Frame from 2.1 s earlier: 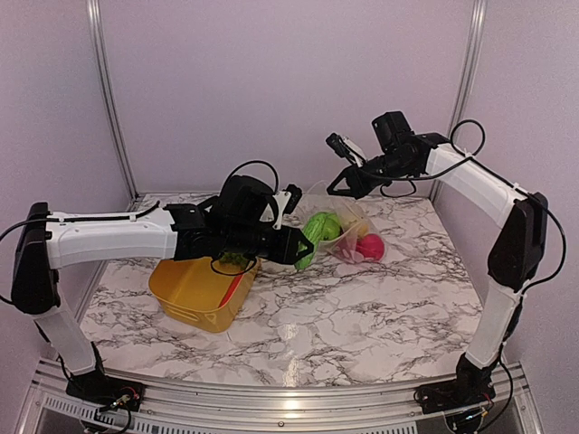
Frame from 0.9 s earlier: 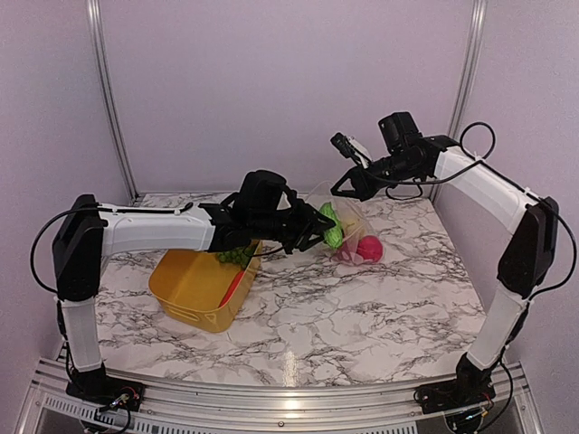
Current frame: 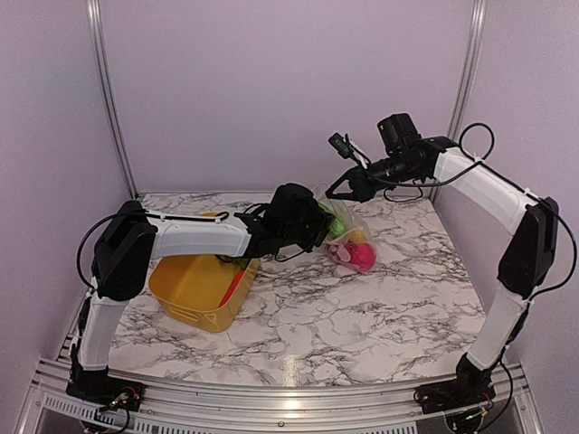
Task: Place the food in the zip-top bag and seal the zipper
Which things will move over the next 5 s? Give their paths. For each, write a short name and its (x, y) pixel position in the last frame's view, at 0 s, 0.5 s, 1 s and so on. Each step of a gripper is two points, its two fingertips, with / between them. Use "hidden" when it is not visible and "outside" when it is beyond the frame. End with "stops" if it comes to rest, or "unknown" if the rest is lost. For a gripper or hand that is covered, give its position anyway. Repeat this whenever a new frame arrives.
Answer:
clear zip-top bag: (346, 231) (343, 228) (342, 221) (340, 225) (339, 225) (324, 220) (333, 220) stops
green cucumber: (333, 222) (334, 225) (345, 234) (346, 237) (348, 237) (326, 240) (337, 234) stops
round green cabbage: (332, 230) (330, 227) (329, 222) (328, 228) (327, 224) (306, 222) (324, 224) (325, 224) (325, 225) (324, 231) (324, 231)
pale green pear-shaped vegetable: hidden (321, 233) (320, 231) (318, 235) (323, 232) (292, 234) (302, 239) (303, 240) stops
round red fruit: (362, 257) (363, 258) (360, 259) (360, 260) (361, 260) (329, 269) (347, 261) stops
round red fruit: (340, 251) (339, 251) (337, 250) (337, 254) (338, 251) (305, 251) (322, 254) (325, 255) stops
robot's left gripper: (327, 228)/(332, 218) (311, 207)/(325, 188) (310, 203)/(325, 198) (305, 219)/(320, 212) (312, 217)/(312, 217) (313, 196)/(313, 196) (275, 192)/(298, 187) (193, 217)/(214, 213) (212, 260)/(225, 250) (220, 259)/(229, 247) (220, 252)/(230, 239)
robot's right gripper: (327, 195)/(327, 195) (337, 185)/(337, 185) (344, 175)/(344, 175) (337, 186)/(337, 186) (336, 191)/(339, 189) (347, 181)/(348, 181) (353, 176)/(354, 176) (353, 176)/(353, 176) (353, 176)/(353, 176) (351, 181)/(351, 181) (351, 182)/(351, 182)

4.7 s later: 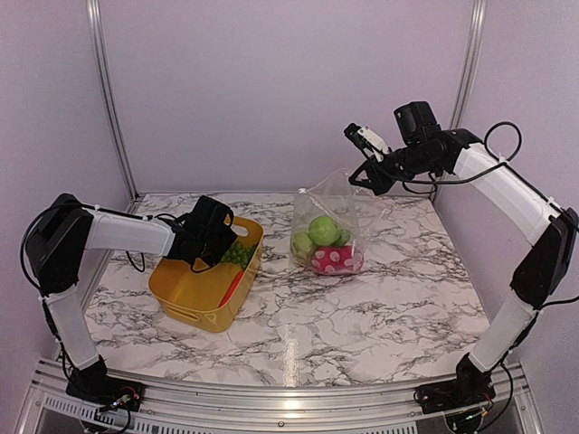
green cucumber: (338, 237) (338, 237) (338, 237) (338, 238) (338, 238) (338, 237) (338, 236) (336, 236) (334, 237) (341, 239) (357, 242)
bunch of green grapes: (232, 253) (232, 253) (231, 252) (231, 251) (222, 245) (217, 226) (241, 186) (295, 163) (333, 173) (335, 194) (330, 218)
round green cabbage: (324, 231) (324, 231) (324, 232) (324, 232) (324, 232) (324, 232) (323, 231) (322, 230) (321, 228) (330, 226) (346, 226)
pale green pear-shaped vegetable: (303, 244) (303, 244) (303, 245) (303, 246) (303, 246) (303, 245) (303, 244) (302, 243) (300, 240) (310, 233) (324, 231)
round red fruit: (349, 260) (349, 260) (349, 261) (349, 261) (349, 261) (349, 261) (349, 259) (349, 258) (347, 261) (350, 264) (360, 267)
round red fruit: (326, 259) (326, 259) (326, 261) (326, 261) (326, 261) (326, 260) (325, 259) (324, 258) (321, 256) (326, 253) (337, 253)
robot's left gripper: (222, 249)/(231, 236) (217, 253)/(227, 240) (214, 254)/(224, 240) (217, 247)/(223, 241) (213, 240)/(214, 239) (216, 199)/(216, 198) (233, 150)/(234, 150) (285, 112)/(286, 111) (340, 140)/(341, 140) (332, 163)/(333, 163) (324, 181)/(340, 179)

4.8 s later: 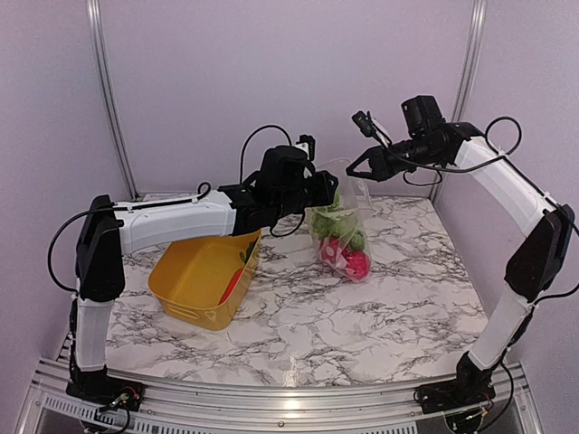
clear zip-top bag: (341, 219) (344, 222) (343, 222) (343, 228) (343, 230) (343, 230) (343, 230) (343, 230) (342, 230) (341, 230) (338, 232)
green cucumber: (353, 239) (359, 244) (359, 245) (360, 248) (360, 249) (360, 249) (360, 249) (360, 249) (361, 248) (361, 246) (354, 248)
bunch of green grapes: (328, 210) (331, 225) (330, 228) (326, 236) (326, 238) (326, 238) (326, 238) (326, 238) (326, 238) (326, 239) (321, 244)
carrot with green leaves: (236, 276) (236, 276) (236, 276) (236, 276) (236, 276) (237, 276) (229, 268) (222, 239) (238, 185) (293, 148) (327, 158)
round green cabbage: (341, 224) (349, 229) (348, 231) (347, 235) (346, 236) (346, 236) (346, 236) (346, 236) (347, 236) (347, 236) (342, 240)
pale green pear-shaped vegetable: (322, 227) (325, 234) (325, 237) (323, 242) (323, 244) (323, 244) (323, 244) (323, 244) (323, 244) (322, 246) (315, 252)
round red fruit: (333, 250) (340, 256) (340, 259) (340, 264) (339, 265) (339, 265) (339, 265) (339, 265) (340, 265) (341, 265) (334, 269)
robot's left gripper: (327, 184)/(337, 182) (306, 150)/(328, 148) (239, 181)/(263, 181) (229, 230)/(253, 230) (231, 251)/(253, 250) (229, 271)/(251, 272) (226, 268)/(238, 270) (223, 234)/(236, 235) (227, 162)/(239, 162) (298, 134)/(311, 137) (332, 139)/(346, 145)
robot's right gripper: (348, 172)/(349, 172) (354, 169)/(354, 169) (355, 176)/(355, 176) (357, 183)/(357, 183) (357, 184)/(357, 184) (357, 184)/(357, 184) (357, 184)/(357, 184) (357, 184)/(357, 184) (355, 183)/(355, 183) (348, 183)/(348, 183) (345, 182)/(345, 182)

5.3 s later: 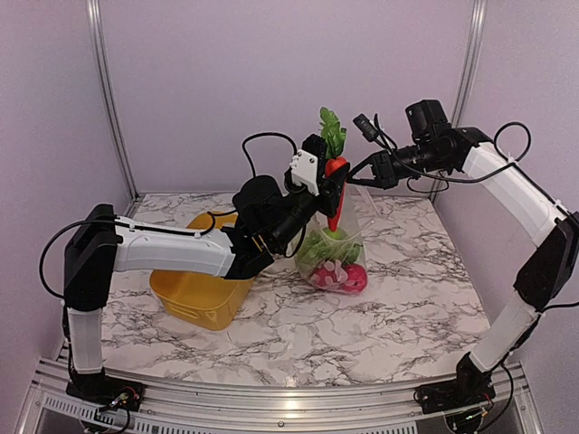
clear zip-top bag: (335, 236) (340, 244) (337, 246) (336, 246) (335, 246) (334, 246) (330, 239) (323, 239) (319, 244) (321, 243) (330, 269)
green cucumber: (348, 251) (357, 263) (357, 265) (357, 265) (357, 266) (354, 267) (342, 266) (334, 265) (333, 264) (336, 264) (346, 298)
bunch of green grapes: (316, 248) (319, 254) (316, 253) (314, 253) (313, 253) (312, 252) (309, 244) (302, 240) (301, 242) (309, 247) (324, 285)
carrot with green leaves: (334, 169) (329, 203) (335, 207) (335, 209) (334, 209) (334, 210) (335, 214) (331, 219) (326, 224) (326, 227) (341, 257)
round green cabbage: (337, 243) (342, 249) (342, 250) (341, 250) (341, 252) (339, 252) (334, 248) (327, 246) (326, 247) (329, 249) (332, 282)
pale green pear-shaped vegetable: (308, 259) hidden (313, 259) (312, 259) (312, 259) (311, 259) (306, 253) (296, 250) (294, 251) (295, 253) (293, 283)
round red fruit: (354, 278) (356, 291) (358, 292) (358, 292) (358, 293) (355, 294) (338, 293) (326, 291) (325, 291) (332, 292) (335, 328)
round red fruit: (326, 275) (331, 278) (332, 279) (331, 279) (331, 280) (329, 279) (317, 274) (307, 271) (305, 272) (312, 277) (312, 308)
robot's left gripper: (333, 159)/(347, 166) (324, 193)/(339, 199) (312, 174)/(345, 189) (304, 160)/(332, 168) (299, 193)/(318, 194) (301, 208)/(310, 208) (304, 199)/(304, 199) (301, 186)/(301, 186) (299, 183)/(299, 183) (281, 186)/(298, 176) (252, 194)/(278, 201)
robot's right gripper: (346, 179)/(346, 179) (347, 182)/(347, 182) (347, 184)/(347, 184) (346, 183)/(346, 183) (346, 184)/(346, 184) (345, 186)/(345, 186) (358, 162)/(364, 157) (330, 228)/(331, 214) (320, 233)/(324, 220) (317, 216)/(317, 216) (336, 233)/(336, 233)

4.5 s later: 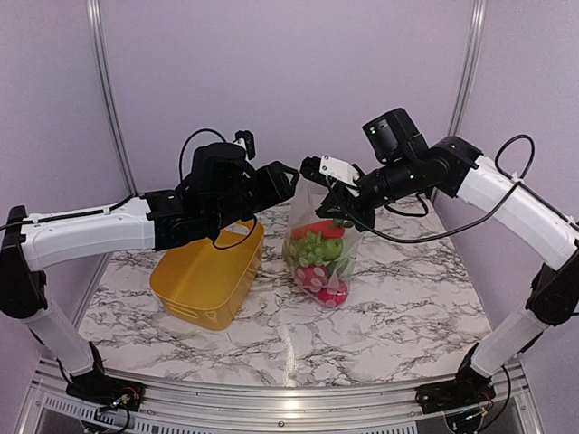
clear zip-top bag: (321, 242) (330, 271) (332, 278) (332, 280) (317, 245) (317, 246) (322, 250) stops
green cucumber: (337, 264) (346, 301) (348, 310) (348, 312) (327, 275) (326, 275) (324, 278) (324, 279) (323, 280) stops
bunch of green grapes: (309, 248) (325, 287) (328, 297) (328, 299) (322, 271) (323, 271) (322, 275) (322, 276) (321, 278) stops
carrot with green leaves: (327, 227) (342, 259) (345, 269) (346, 273) (335, 248) (329, 253) (332, 258) (331, 259) stops
round green cabbage: (329, 249) (332, 284) (333, 293) (332, 295) (309, 256) (304, 250) (307, 253) stops
pale green pear-shaped vegetable: (295, 253) (293, 285) (292, 292) (292, 292) (281, 277) stops
round red fruit: (333, 292) (335, 330) (335, 339) (335, 339) (318, 299) (316, 291) (315, 294) (314, 295) (313, 295) stops
round red fruit: (312, 278) (312, 310) (312, 317) (311, 317) (301, 293) (299, 290) (302, 292) (301, 293) (300, 293) stops
robot's left gripper: (277, 185)/(297, 174) (255, 197)/(281, 205) (302, 215)/(312, 226) (319, 216)/(319, 216) (292, 193)/(292, 193) (302, 202)/(302, 202) (303, 206)/(303, 206) (304, 208)/(304, 208) (304, 209)/(304, 209) (306, 207)/(309, 210) (306, 198)/(314, 205)
robot's right gripper: (318, 214)/(318, 214) (336, 234)/(336, 234) (339, 246)/(339, 246) (341, 249)/(341, 249) (362, 220)/(362, 220) (338, 202)/(337, 189) (314, 198)/(313, 185) (311, 195)/(310, 190) stops

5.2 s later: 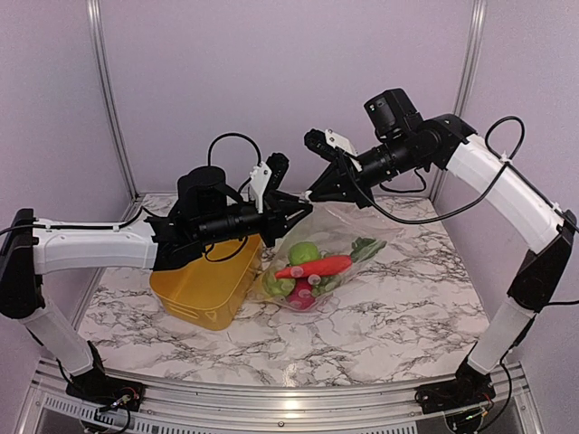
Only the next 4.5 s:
clear zip-top bag: (320, 252) (318, 254) (317, 251) (317, 246) (317, 244) (318, 241) (318, 225) (311, 221) (320, 280) (329, 327)
green cucumber: (321, 283) (320, 284) (322, 280) (326, 274) (327, 272) (329, 269) (331, 252) (323, 246) (310, 270) (306, 283)
bunch of green grapes: (319, 281) (318, 283) (320, 278) (324, 271) (325, 269) (327, 267) (329, 249) (321, 243) (327, 276) (340, 298)
carrot with green leaves: (329, 261) (326, 263) (327, 259) (329, 252) (330, 250) (331, 248) (331, 231) (324, 226) (333, 285) (344, 335)
round green cabbage: (304, 256) (301, 257) (301, 256) (301, 254) (303, 252) (304, 250) (305, 235) (298, 229) (310, 275) (327, 316)
pale green pear-shaped vegetable: (279, 283) (275, 284) (277, 284) (282, 284) (284, 283) (287, 281) (291, 267) (283, 259) (281, 292) (288, 319)
round red fruit: (308, 297) (306, 297) (309, 294) (313, 290) (317, 289) (323, 286) (328, 270) (314, 263) (313, 277) (323, 282)
round red fruit: (299, 295) (297, 296) (300, 295) (307, 294) (309, 292) (312, 289) (316, 273) (307, 267) (302, 292) (305, 308)
round yellow fruit: hidden hidden hidden (273, 293) (276, 292) (278, 290) (282, 277) (272, 268) (270, 284) (275, 294)
robot's left gripper: (307, 203)/(311, 208) (308, 207)/(308, 207) (293, 204)/(293, 204) (290, 204)/(290, 204) (286, 205)/(286, 205) (284, 205)/(284, 205) (284, 186)/(284, 186) (282, 172)/(282, 172) (280, 206)/(293, 222) (180, 161)/(218, 171)
robot's right gripper: (311, 198)/(311, 196) (312, 199)/(311, 197) (326, 200)/(326, 199) (360, 204)/(360, 203) (379, 207)/(379, 205) (381, 207)/(381, 206) (380, 173)/(381, 172) (366, 160)/(366, 158) (384, 215)/(385, 196) (383, 165)/(403, 150)

